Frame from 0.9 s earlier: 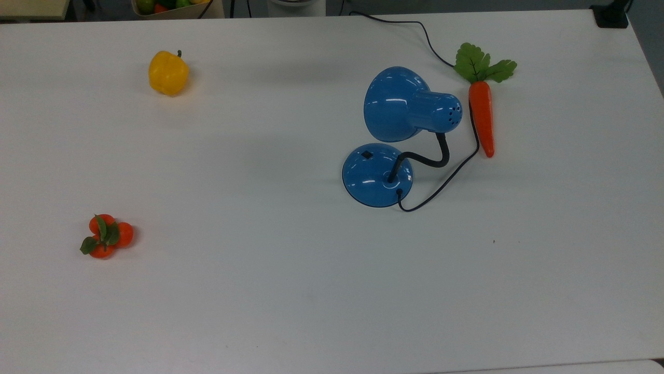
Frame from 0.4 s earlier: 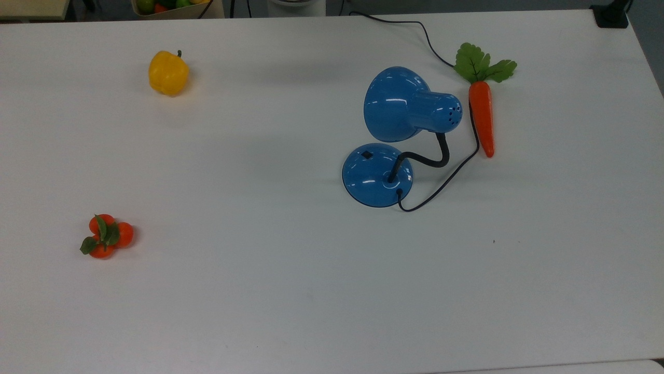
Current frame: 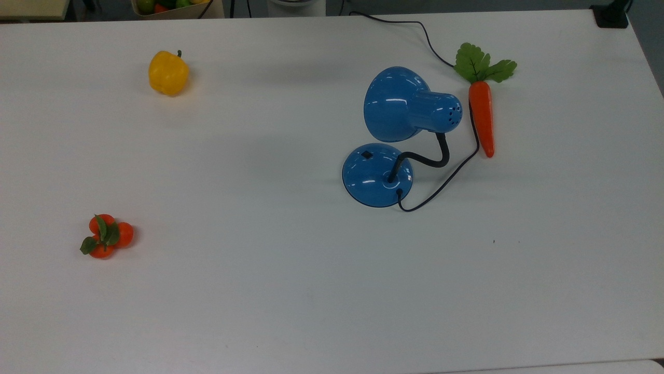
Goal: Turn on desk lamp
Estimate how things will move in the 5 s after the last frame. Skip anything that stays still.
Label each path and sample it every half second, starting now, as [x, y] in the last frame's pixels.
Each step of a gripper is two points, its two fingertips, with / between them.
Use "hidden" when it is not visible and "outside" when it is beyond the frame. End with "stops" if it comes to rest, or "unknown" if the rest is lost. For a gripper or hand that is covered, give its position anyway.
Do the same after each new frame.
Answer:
gripper: outside outside [233, 15]/[234, 15] [292, 73]/[293, 73] [326, 107]/[326, 107] [355, 134]/[355, 134] [363, 146]/[363, 146] [366, 154]/[366, 154] [369, 154]/[370, 154] stops

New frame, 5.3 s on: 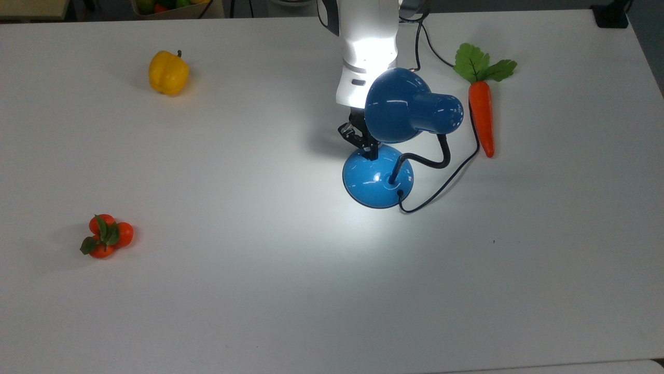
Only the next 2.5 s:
gripper: [373, 159]/[373, 159] [363, 150]/[364, 150] [324, 129]/[325, 129] [259, 69]/[260, 69] [233, 24]/[236, 24] [195, 7]/[227, 12]

